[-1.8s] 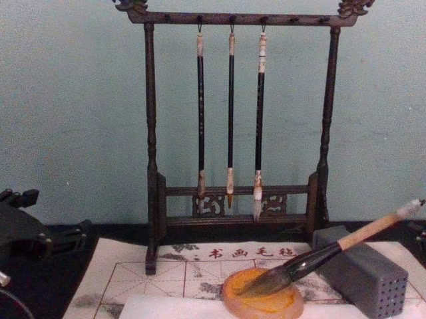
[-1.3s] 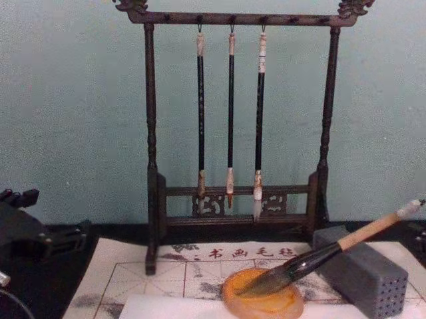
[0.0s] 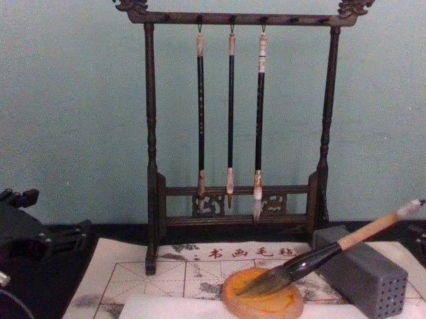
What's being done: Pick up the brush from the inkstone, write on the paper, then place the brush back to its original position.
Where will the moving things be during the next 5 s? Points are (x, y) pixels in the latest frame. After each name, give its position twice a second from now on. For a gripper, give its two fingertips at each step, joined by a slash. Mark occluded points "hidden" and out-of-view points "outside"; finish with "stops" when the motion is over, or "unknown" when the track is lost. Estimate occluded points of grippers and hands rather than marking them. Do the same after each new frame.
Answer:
robot's right gripper: (414, 228)/outside (404, 225)/outside (391, 212)/outside (383, 203)/(418, 235) (374, 201)/(407, 239) (368, 196)/(400, 236) (362, 195)/(394, 234) (361, 193)/(392, 232) (361, 192)/(393, 231) (363, 195)/(390, 228) (370, 204)/(383, 220)

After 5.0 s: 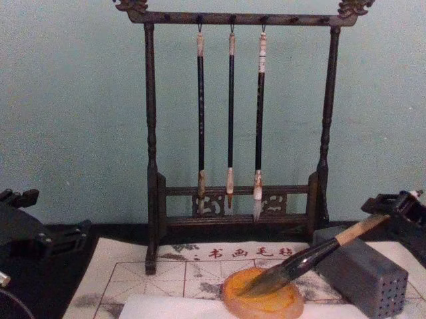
large calligraphy brush with wooden handle: (328, 247) (329, 247) (329, 245) (327, 233) (331, 214) (338, 211) (345, 216) (354, 218) (363, 221) (376, 215) (389, 220)
robot's right gripper: (370, 204)/(383, 220) (374, 208)/(381, 216) (374, 208)/(381, 216) (371, 187)/(377, 195) (369, 159)/(376, 166) (371, 157)/(378, 163) (378, 160)/(386, 166) (386, 165)/(394, 171) (397, 164)/(405, 170) (410, 159)/(418, 165) (413, 135)/(421, 142)

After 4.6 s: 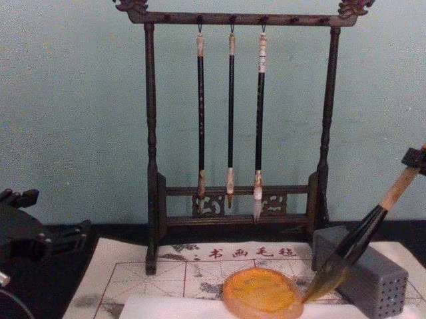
large calligraphy brush with wooden handle: (378, 213) (392, 221) (406, 229) (419, 237) (424, 239) (425, 241) (425, 244) (425, 246) (425, 235) (425, 208) (392, 188)
robot's right gripper: (412, 156)/(420, 162) (412, 133)/(420, 139) (421, 142)/outside outside outside outside outside outside outside outside (424, 120)/outside

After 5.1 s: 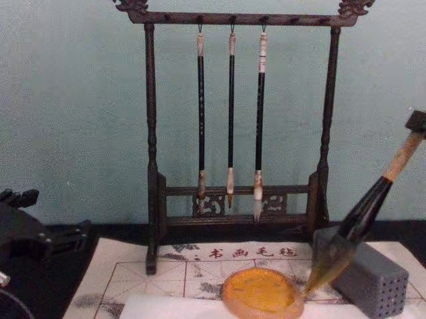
large calligraphy brush with wooden handle: (384, 184) (351, 185) (333, 197) (329, 212) (327, 226) (328, 234) (327, 237) (327, 238) (328, 243) stops
robot's right gripper: (417, 118)/(424, 125) (386, 127)/(392, 136) (375, 148)/(379, 157) (372, 169)/(377, 178) (372, 182)/(377, 192) (372, 192)/(376, 201) (369, 196)/(374, 205) (370, 196)/(375, 205) (364, 187)/(377, 212) (360, 178)/(383, 222) (365, 182)/(389, 225)

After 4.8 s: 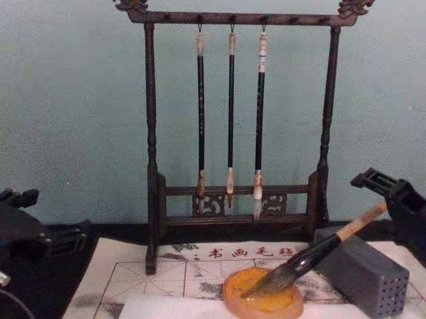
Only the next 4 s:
robot's right gripper: (360, 180)/(384, 223) (375, 189)/(403, 231) (362, 195)/(401, 222) (353, 234)/(405, 231) (353, 247)/(407, 233) stops

